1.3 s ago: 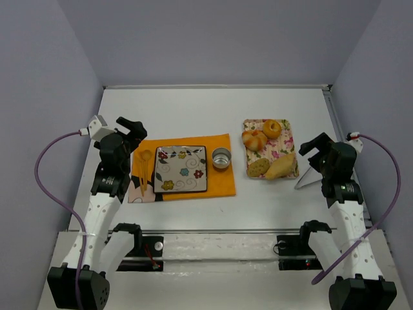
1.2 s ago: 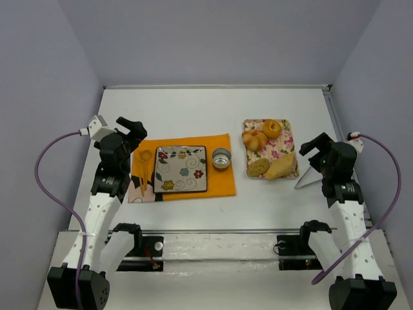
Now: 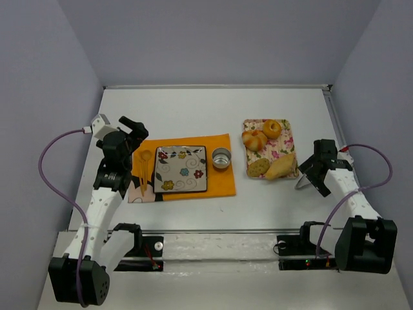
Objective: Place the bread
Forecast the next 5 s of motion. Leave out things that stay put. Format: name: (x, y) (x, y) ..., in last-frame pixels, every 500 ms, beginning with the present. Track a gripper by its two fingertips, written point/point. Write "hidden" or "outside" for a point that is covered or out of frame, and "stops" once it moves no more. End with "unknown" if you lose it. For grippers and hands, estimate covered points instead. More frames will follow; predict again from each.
metal tongs: (317, 172) (317, 172) (319, 173) (313, 167) (296, 151) (280, 136) (277, 134) (278, 133) (222, 144) (197, 160) (212, 157)
golden bagel: (272, 129) (272, 129) (272, 129) (272, 129) (272, 129) (272, 129) hidden (276, 122) (208, 133) (179, 150) (182, 161)
robot's right gripper: (305, 174)/(321, 190) (305, 172)/(320, 188) (310, 170)/(323, 185) (319, 166)/(325, 171) (288, 140)/(296, 142) (271, 142)/(283, 141) (269, 140)/(283, 139) (277, 140)/(279, 140) (229, 133)/(232, 131) (198, 175)/(200, 169) (195, 179)/(202, 164)

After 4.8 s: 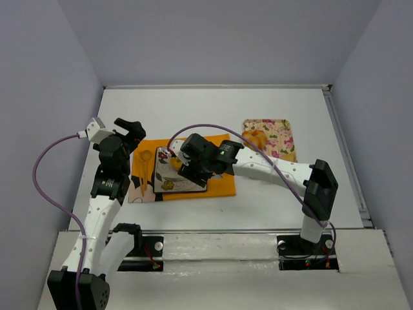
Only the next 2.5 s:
metal tongs: (197, 168) (242, 136) (290, 114) (316, 131) (314, 139) (314, 139)
robot's right gripper: (196, 180)/(203, 166) (197, 167)/(206, 153) (291, 121)/(305, 123) (307, 140)/(323, 145) (313, 125)/(334, 133) (313, 137)/(331, 150)

